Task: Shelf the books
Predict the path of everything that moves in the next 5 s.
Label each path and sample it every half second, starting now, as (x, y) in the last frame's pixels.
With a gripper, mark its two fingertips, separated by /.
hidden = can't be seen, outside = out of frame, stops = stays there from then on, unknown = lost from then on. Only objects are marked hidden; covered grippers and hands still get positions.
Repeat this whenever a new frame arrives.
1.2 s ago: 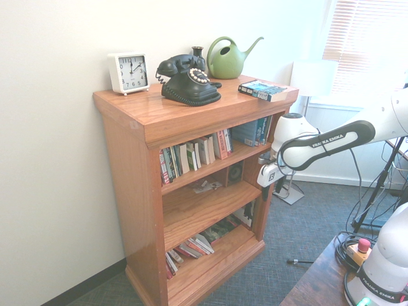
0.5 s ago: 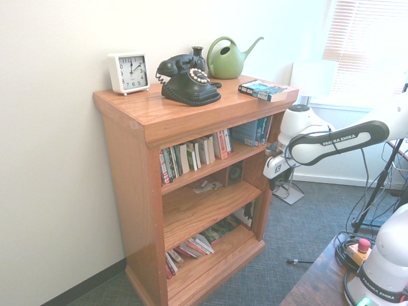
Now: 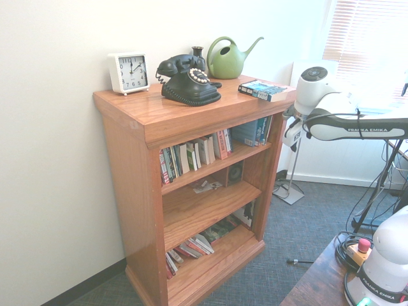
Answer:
blue paperback book: (263, 91) (263, 91) (263, 91) (263, 91) hidden hidden hidden hidden hidden (277, 100) (286, 139)
robot gripper: (294, 152)/(303, 143) (291, 132)/(300, 121) (283, 116)/(290, 102) (274, 106)/(279, 91) (268, 101)/(272, 86) (266, 100)/(270, 85) (266, 100)/(269, 86) (265, 97)/(267, 90) (269, 94)/(271, 87) (280, 103)/(284, 98) (288, 142)/(292, 138)

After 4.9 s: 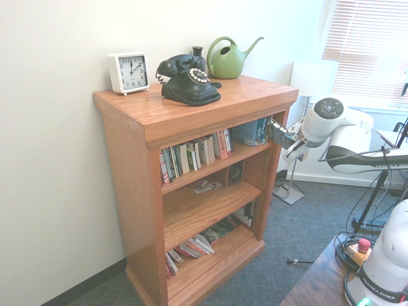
blue paperback book: (284, 136) (279, 142) (268, 142) (257, 142) (247, 142) (241, 140) (239, 140) (238, 140) (235, 140) stops
robot gripper: (287, 139)/(291, 135) (282, 145)/(286, 141) (271, 145)/(275, 141) (260, 145)/(264, 141) (250, 145)/(255, 141) (244, 143)/(249, 139) (239, 142)/(244, 138) (235, 142)/(240, 138) (231, 140)/(237, 136) (231, 140)/(237, 136) (228, 142)/(241, 135)

